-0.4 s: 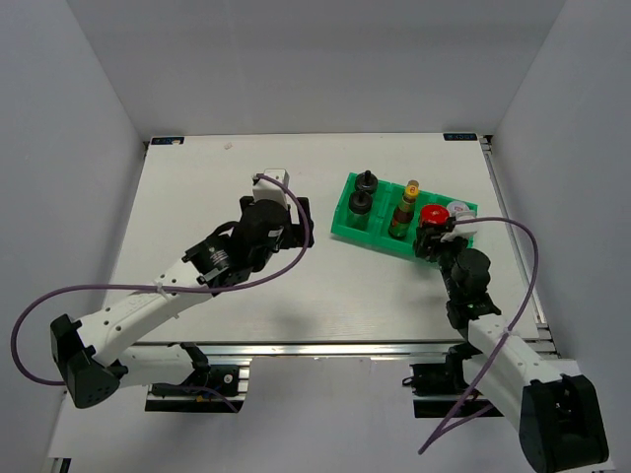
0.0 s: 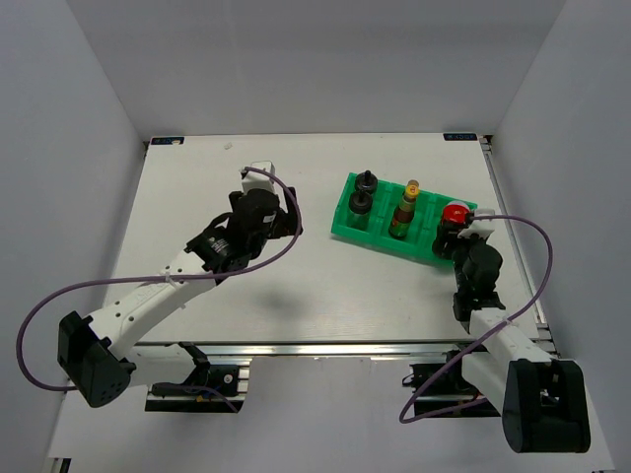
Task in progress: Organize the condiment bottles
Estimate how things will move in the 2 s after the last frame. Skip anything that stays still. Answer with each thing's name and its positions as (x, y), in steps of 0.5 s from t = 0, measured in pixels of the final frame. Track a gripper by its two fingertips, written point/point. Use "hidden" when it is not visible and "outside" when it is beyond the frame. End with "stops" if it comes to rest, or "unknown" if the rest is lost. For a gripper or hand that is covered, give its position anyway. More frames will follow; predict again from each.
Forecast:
red-lidded sauce jar: (451, 226) (447, 222) (447, 231) (449, 237) (451, 240)
robot's right gripper: (440, 224)/(463, 225) (437, 219)/(460, 219) (436, 229)/(458, 228) (445, 217)/(478, 218) (456, 183)/(489, 188)

